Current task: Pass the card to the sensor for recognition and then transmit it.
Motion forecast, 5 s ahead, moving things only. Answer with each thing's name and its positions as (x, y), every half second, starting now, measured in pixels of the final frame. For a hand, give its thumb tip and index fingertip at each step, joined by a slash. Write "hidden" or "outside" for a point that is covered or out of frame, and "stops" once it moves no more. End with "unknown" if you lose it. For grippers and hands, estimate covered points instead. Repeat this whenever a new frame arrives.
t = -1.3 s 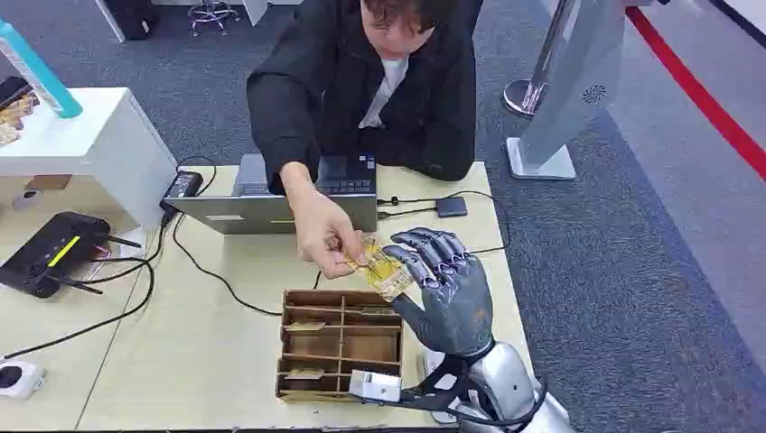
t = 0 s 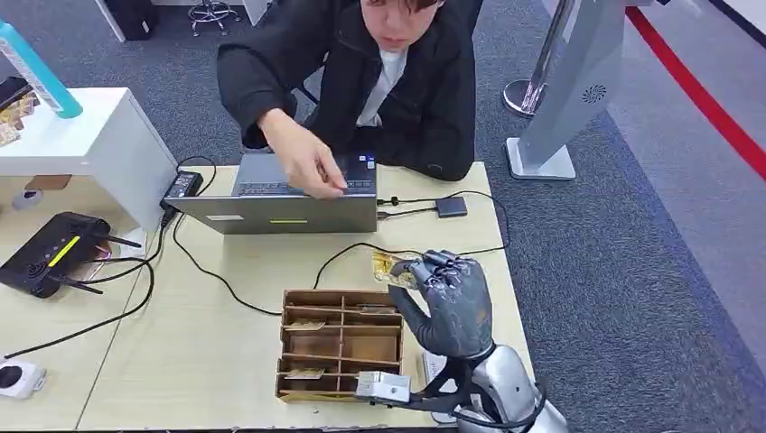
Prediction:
yellow printed card: (399, 270) (409, 293) (420, 315) (431, 337) (432, 345) (439, 347) (447, 351) (455, 356) (460, 363) (463, 370) (464, 378)
grey robot hand: (393, 288)/(394, 269) (407, 306)/(409, 289) (421, 324)/(425, 309) (436, 342)/(440, 329) (436, 350)/(440, 335) (441, 351)/(446, 336) (451, 355)/(455, 340) (460, 360)/(464, 346) (466, 366)/(470, 351) (469, 371)/(473, 355) (470, 374)/(475, 360)
human hand on the left: (345, 185)/(340, 194) (341, 167)/(337, 176) (337, 150)/(335, 159) (334, 132)/(333, 141) stops

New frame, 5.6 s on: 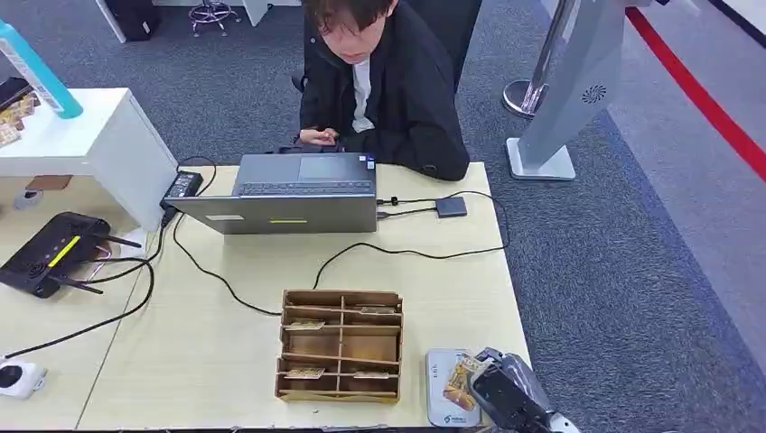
yellow printed card: (464, 382) (464, 379) (466, 373) (468, 370) (468, 354) (468, 339) (456, 320) (434, 303) (403, 291) (381, 256) (369, 189)
grey robot hand: (474, 377)/(478, 360) (472, 375)/(476, 357) (472, 372)/(476, 353) (474, 367)/(479, 348) (471, 355)/(475, 339) (469, 342)/(472, 330) (457, 325)/(460, 314) (433, 307)/(434, 298) (407, 296)/(408, 287) (388, 295)/(390, 273) (372, 305)/(381, 254)
human hand on the left: (335, 132)/(334, 142) (335, 132)/(334, 143) (335, 133)/(334, 144) (335, 133)/(334, 144) (335, 133)/(334, 144) (335, 133)/(334, 144) (330, 123)/(325, 131) (341, 136)/(339, 145) (372, 203)/(370, 222) (385, 223)/(381, 246) (371, 168)/(370, 184)

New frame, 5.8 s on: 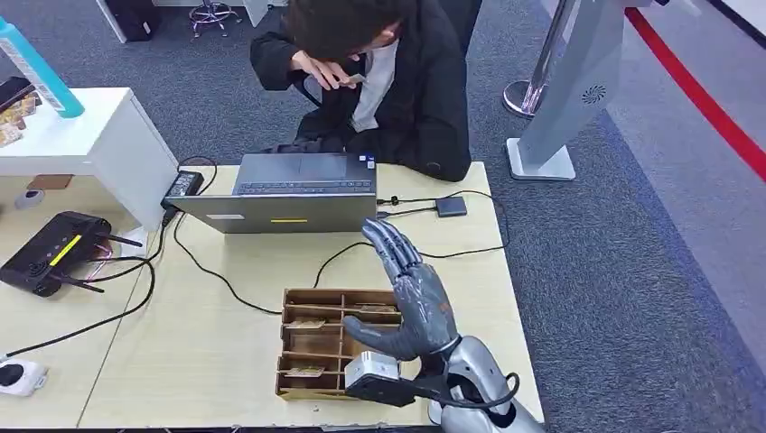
grey robot hand: (347, 321)/(366, 224) (351, 326)/(360, 235) (355, 331)/(353, 247) (358, 334)/(348, 257) (360, 330)/(349, 265) (362, 326)/(349, 272) (363, 324)/(350, 279) (363, 324)/(351, 283) (363, 323)/(352, 288) (363, 323)/(353, 292) (363, 323)/(354, 294)
human hand on the left: (349, 79)/(352, 86) (344, 97)/(346, 108) (339, 116)/(341, 130) (335, 130)/(336, 147) stops

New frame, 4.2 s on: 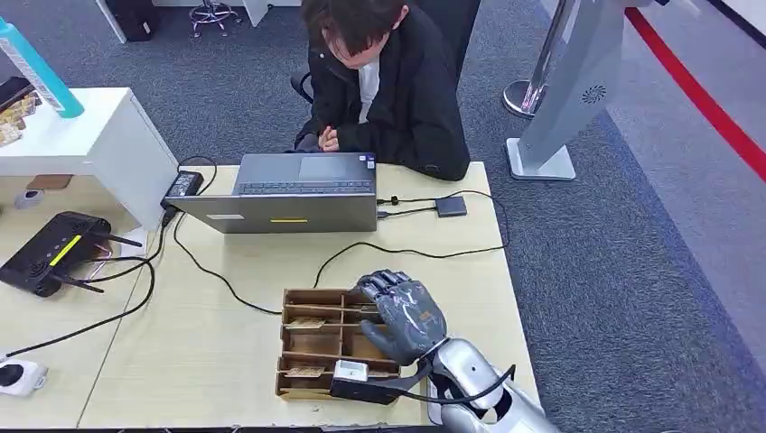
yellow printed card: (377, 311) (377, 311) (377, 311) (377, 311) (377, 311) (377, 310) (376, 302) (373, 273) (370, 245) (359, 219) (320, 203)
grey robot hand: (363, 323)/(352, 291) (363, 323)/(353, 293) (364, 323)/(356, 295) (366, 322)/(359, 296) (368, 322)/(363, 297) (372, 319)/(368, 299) (377, 307)/(374, 296) (382, 284)/(379, 271) (386, 260)/(383, 246) (383, 238)/(378, 222) (346, 220)/(338, 202)
human hand on the left: (332, 129)/(335, 146) (332, 130)/(335, 146) (331, 130)/(335, 146) (330, 129)/(335, 146) (330, 128)/(334, 146) (329, 128)/(334, 146) (328, 128)/(332, 146) (326, 128)/(330, 146) (324, 127)/(328, 146) (320, 122)/(321, 142) (314, 110)/(302, 131)

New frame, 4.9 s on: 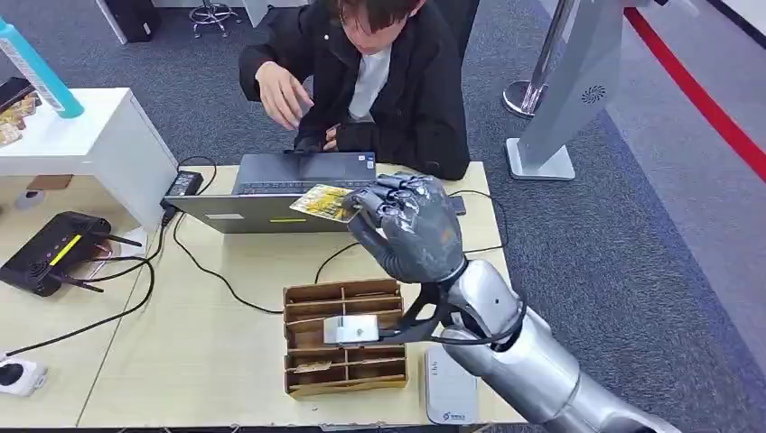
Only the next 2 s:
yellow printed card: (326, 203) (297, 203) (289, 207) (287, 171) (301, 134)
grey robot hand: (353, 221)/(345, 203) (319, 215)/(312, 198) (309, 214)/(303, 197) (317, 222)/(302, 167) (316, 266)/(326, 171)
human hand on the left: (311, 104)/(298, 124) (325, 134)/(317, 158) (317, 174)/(309, 192) (299, 158)/(290, 171) (306, 125)/(300, 135)

